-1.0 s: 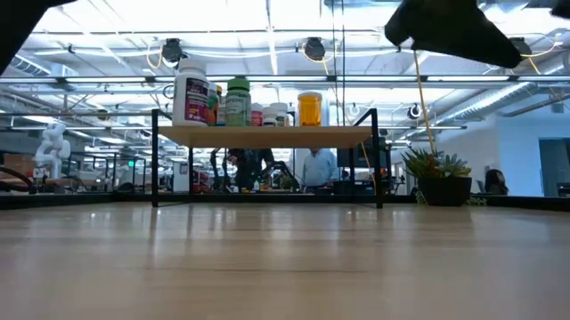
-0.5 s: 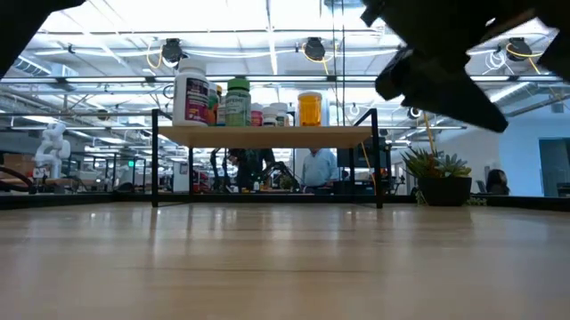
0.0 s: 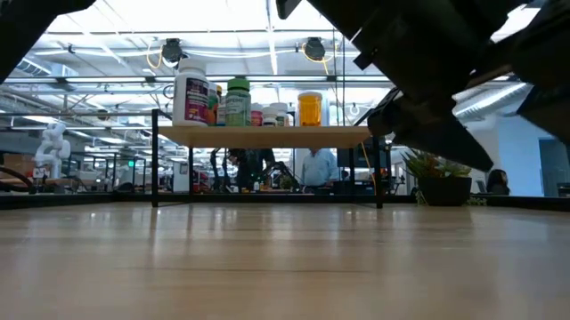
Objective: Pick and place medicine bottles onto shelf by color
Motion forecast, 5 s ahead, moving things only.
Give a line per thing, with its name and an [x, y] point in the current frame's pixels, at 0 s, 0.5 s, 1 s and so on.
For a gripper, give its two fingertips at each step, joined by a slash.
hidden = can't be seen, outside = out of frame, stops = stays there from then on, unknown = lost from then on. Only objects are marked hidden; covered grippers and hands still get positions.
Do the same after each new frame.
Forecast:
robot's left gripper: [488, 160]/outside [396, 115]/[463, 111] [274, 10]/[305, 3] [255, 120]/[275, 127] [252, 136]/[269, 149] [255, 140]/[272, 153] [276, 132]/[298, 139] [275, 62]/[285, 58] [190, 31]/[190, 29] [151, 41]/[151, 41] [141, 51]/[141, 51]
robot's right gripper: outside outside [552, 20]/[516, 48] [362, 50]/[365, 59] [346, 113]/[349, 116] [338, 114]/[341, 117] [337, 106]/[341, 110] [340, 24]/[340, 41] [363, 21]/[354, 36] [414, 9]/[401, 24] [441, 13]/[425, 29]

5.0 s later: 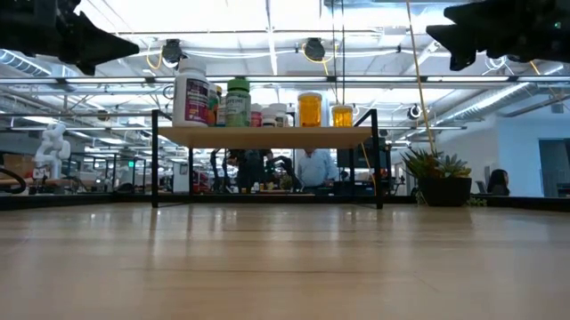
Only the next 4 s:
robot's left gripper: [141, 51]/[141, 51] [140, 59]/[140, 59] [141, 63]/[141, 63] [143, 79]/[142, 79] [149, 83]/[149, 82] [149, 86]/[149, 86] [148, 82]/[147, 82] stops
robot's right gripper: [441, 13]/[425, 29] [443, 30]/[427, 45] [447, 34]/[430, 49] [463, 26]/[444, 42] [465, 31]/[445, 47] [461, 49]/[442, 63] [462, 64]/[444, 75] [451, 79]/[438, 88] [450, 88]/[437, 96]

